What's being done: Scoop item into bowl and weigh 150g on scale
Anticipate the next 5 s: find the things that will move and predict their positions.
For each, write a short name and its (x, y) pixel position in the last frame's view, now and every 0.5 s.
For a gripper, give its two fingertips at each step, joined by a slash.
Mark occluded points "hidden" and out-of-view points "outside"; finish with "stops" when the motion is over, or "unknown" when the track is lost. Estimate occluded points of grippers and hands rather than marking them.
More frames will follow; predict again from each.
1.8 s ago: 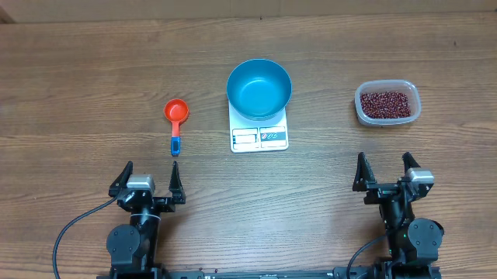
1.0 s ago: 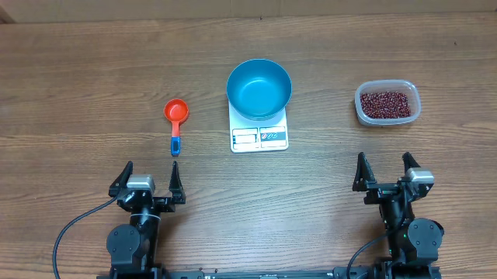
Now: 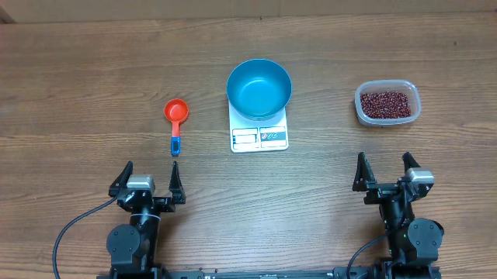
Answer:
robot's left gripper: (133, 163)/(175, 163) (133, 163)/(175, 163) (137, 163)/(178, 164) (135, 164)/(178, 168) (133, 163)/(177, 167) (135, 148)/(178, 153) (136, 136)/(178, 139) (137, 137)/(177, 141) (133, 130)/(172, 132) (132, 114)/(171, 114) (136, 118)/(173, 118)

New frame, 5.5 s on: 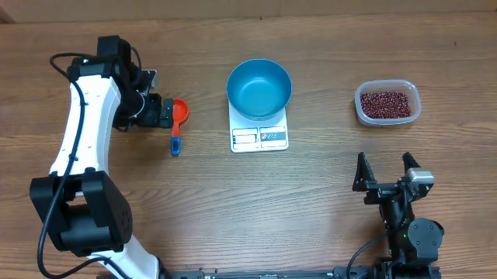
robot's left gripper: (136, 124)/(172, 124) (133, 119)/(170, 119) (141, 121)/(176, 120) (143, 116)/(177, 116) (143, 110)/(177, 110) (140, 107)/(174, 107) (140, 108)/(174, 109) (144, 113)/(176, 114) (146, 112)/(174, 113) (156, 114)/(167, 114) (168, 114)/(168, 114)

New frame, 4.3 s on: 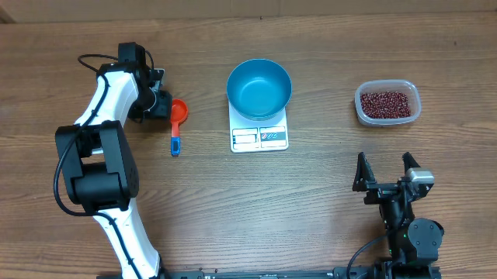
orange scoop with blue handle: (175, 122) (175, 127) (175, 131) (171, 128) (162, 122) (163, 133) (197, 133) (208, 127) (217, 124) (224, 122) (226, 120)
robot's left gripper: (151, 114)/(170, 115) (166, 114)/(167, 114) (168, 120)/(169, 120) (162, 124)/(162, 124) (144, 112)/(144, 112) (143, 141)/(143, 140) (179, 143)/(179, 143) (187, 134)/(187, 134) (198, 134)/(198, 134) (204, 131)/(204, 131) (206, 128)/(206, 128)

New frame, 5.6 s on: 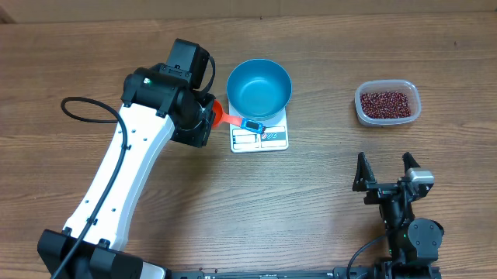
orange scoop with blue handle: (228, 119) (226, 120) (227, 122) (232, 123) (235, 123) (236, 122) (235, 122) (236, 122) (237, 121) (249, 119) (261, 116)
robot's left gripper: (206, 128)/(206, 128) (206, 129)/(206, 129) (205, 132)/(205, 132) (213, 136)/(213, 135) (218, 135)/(218, 135) (218, 135)/(218, 135) (217, 135)/(217, 134) (217, 135)/(217, 134) (218, 134)/(218, 134) (229, 128)/(229, 127) (251, 132)/(251, 132)
robot's right gripper: (361, 154)/(402, 154) (361, 154)/(402, 154) (361, 154)/(402, 154) (359, 154)/(400, 151) (354, 162)/(393, 154) (356, 155)/(389, 154) (325, 119)/(341, 117) (316, 113)/(319, 135) (314, 114)/(318, 127) (286, 122)/(290, 128) (288, 106)/(294, 115)

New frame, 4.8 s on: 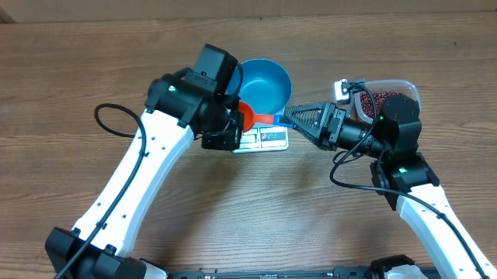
orange scoop with blue handle: (257, 118) (266, 115) (274, 111) (281, 109) (284, 109) (284, 109) (296, 120) (325, 128) (351, 134) (354, 128) (355, 127)
robot's left gripper: (241, 132)/(241, 132) (255, 128)/(255, 128) (262, 125)/(262, 125) (266, 125)/(266, 124) (267, 125)/(267, 125) (266, 142)/(267, 108) (266, 147)/(268, 103) (266, 147)/(268, 103) (252, 132)/(261, 105) (238, 110)/(238, 110) (241, 104)/(241, 104)
robot's right gripper: (287, 111)/(293, 121) (290, 104)/(295, 113) (292, 104)/(295, 108) (293, 105)/(294, 108) (294, 107)/(294, 107) (294, 107)/(294, 107) (301, 121)/(301, 121) (334, 129)/(334, 129) (353, 134)/(353, 134) (356, 126)/(356, 126) (356, 126)/(356, 126)

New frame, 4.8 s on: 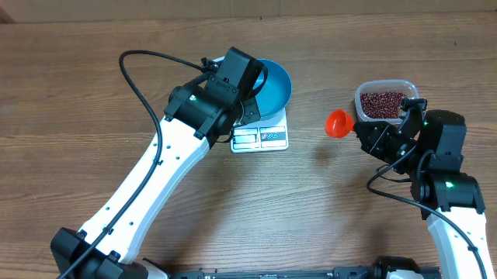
robot's left gripper: (238, 109)/(238, 109) (249, 107)/(249, 107) (258, 123)/(258, 123) (262, 128)/(262, 128) (269, 132)/(269, 132) (268, 134)/(268, 134) stops

